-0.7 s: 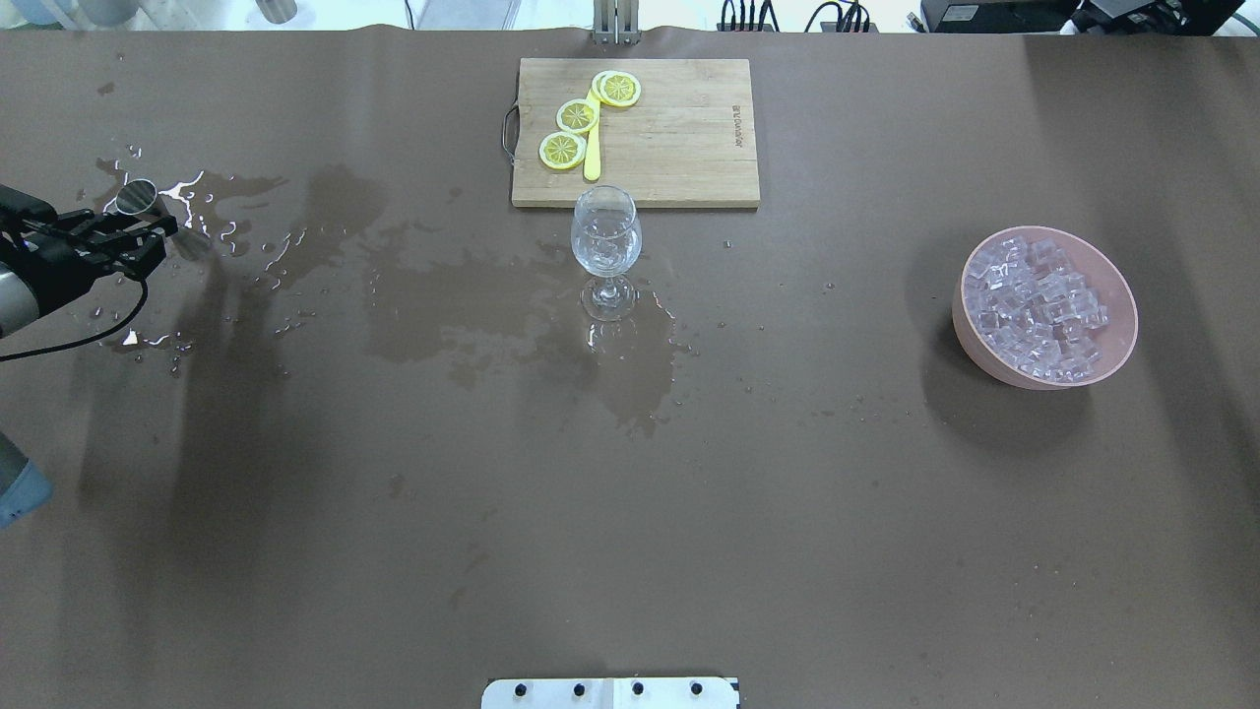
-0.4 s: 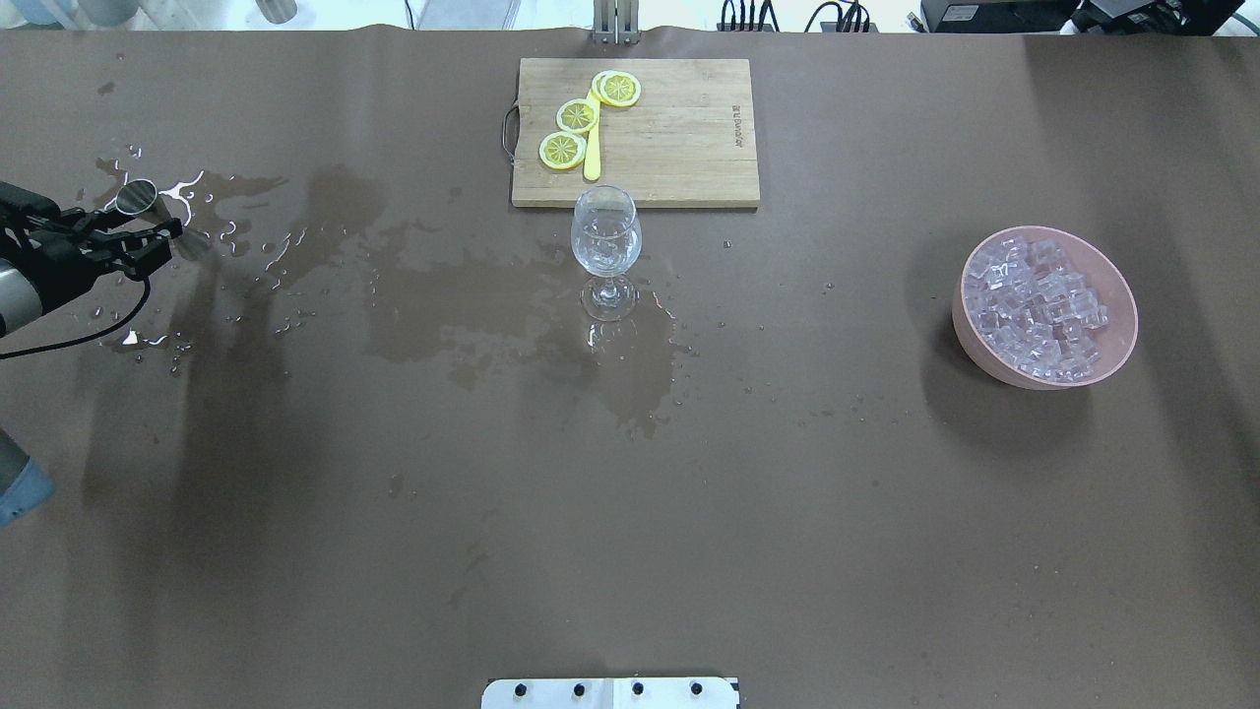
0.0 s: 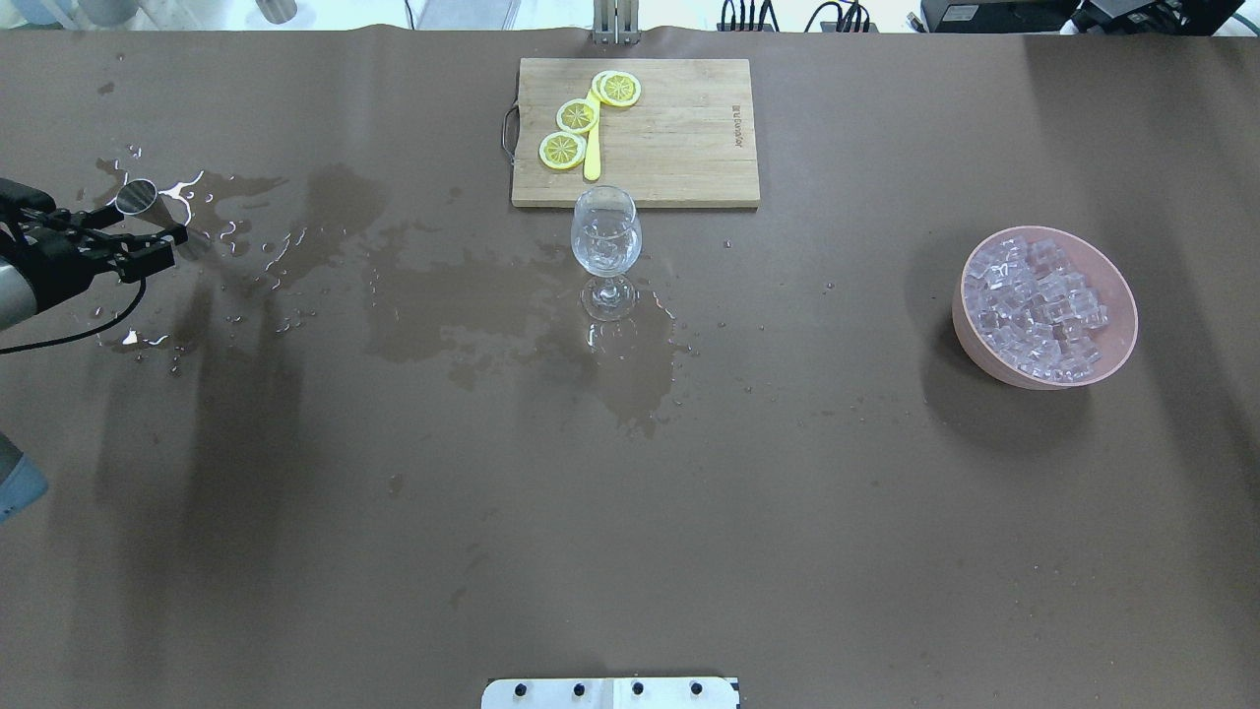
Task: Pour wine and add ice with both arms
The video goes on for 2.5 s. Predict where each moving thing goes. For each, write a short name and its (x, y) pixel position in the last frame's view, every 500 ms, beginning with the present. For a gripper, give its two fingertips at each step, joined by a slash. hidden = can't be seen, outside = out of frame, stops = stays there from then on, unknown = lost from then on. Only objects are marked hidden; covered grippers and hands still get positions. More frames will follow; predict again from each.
robot's left gripper: (124, 211)/(184, 231) (48, 206)/(109, 224) outside/(3, 161) outside outside outside

